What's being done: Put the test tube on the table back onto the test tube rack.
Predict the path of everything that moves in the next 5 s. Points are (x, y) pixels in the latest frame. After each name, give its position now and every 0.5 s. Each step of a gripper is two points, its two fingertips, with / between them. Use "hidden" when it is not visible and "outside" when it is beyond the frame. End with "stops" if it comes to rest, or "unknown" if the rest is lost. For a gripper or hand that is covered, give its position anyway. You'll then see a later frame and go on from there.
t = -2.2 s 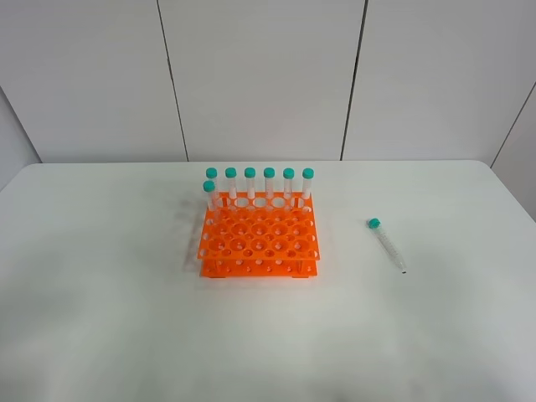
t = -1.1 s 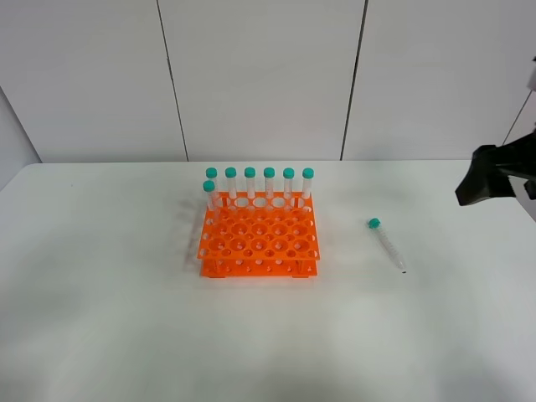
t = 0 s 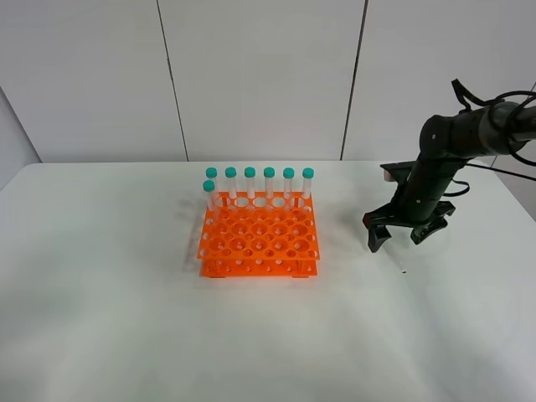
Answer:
clear test tube with teal cap: (388, 245) (388, 245) (389, 245) (414, 220) (418, 194) (351, 187) (274, 219) (270, 215) (268, 209) stops
left gripper: outside outside outside outside outside outside outside (31, 168)/(11, 183) (148, 114)/(130, 140) (191, 120)/(174, 147) (242, 147)/(218, 168)
right gripper: (374, 252)/(416, 245) (381, 257)/(410, 252) (391, 259)/(402, 255) (416, 238)/(428, 234) (420, 219)/(431, 213) (355, 215)/(364, 209) (281, 246)/(290, 240) (276, 243)/(285, 236) (273, 238)/(281, 231) stops

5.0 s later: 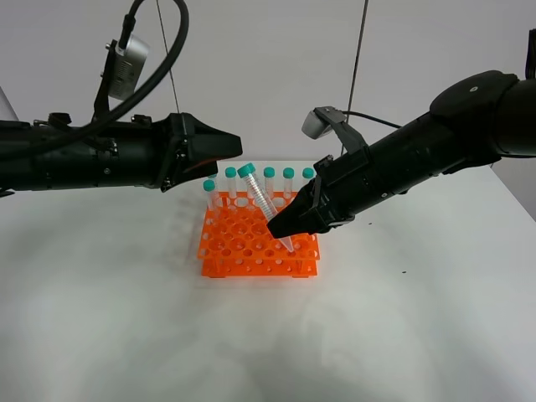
left gripper: (242, 147)/(218, 168) (257, 166)/(232, 185) (264, 164)/(240, 184) (268, 165)/(244, 184) (265, 168)/(246, 184) (261, 172)/(249, 181) stops
right gripper: (273, 236)/(281, 229) (272, 239)/(281, 232) (272, 239)/(281, 233) (272, 240)/(280, 234) (271, 241)/(279, 234) (271, 240)/(281, 232) (273, 233)/(289, 222) (331, 195)/(382, 175) (407, 193)/(464, 181) (437, 187)/(500, 178) outside

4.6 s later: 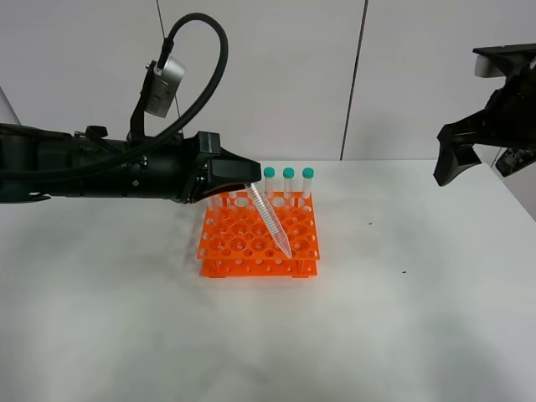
clear test tube with teal cap: (267, 214) (267, 214) (267, 214) (254, 198) (203, 157) (149, 135) (168, 148) (228, 161) (227, 169) (229, 183) (230, 193)
left gripper: (260, 172)/(250, 181) (260, 172)/(250, 181) (260, 172)/(250, 181) (246, 152)/(234, 162) (197, 112)/(185, 122) (149, 113)/(141, 106) (172, 151)/(169, 121) (244, 159)/(235, 134) (245, 162)/(233, 142) (246, 175)/(234, 155) (247, 188)/(235, 168)

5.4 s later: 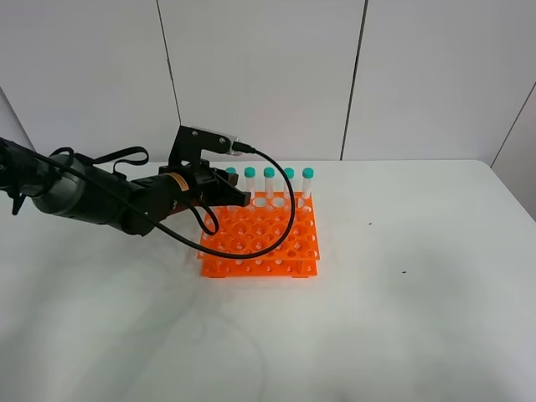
left gripper: (249, 199)/(236, 179) (249, 199)/(236, 179) (250, 202)/(237, 182) (250, 205)/(238, 185) (251, 206)/(241, 187) (249, 177)/(241, 157) (231, 152)/(219, 131) (194, 164)/(167, 153) (144, 177)/(108, 176) (91, 185)/(53, 189) (66, 218)/(21, 221)

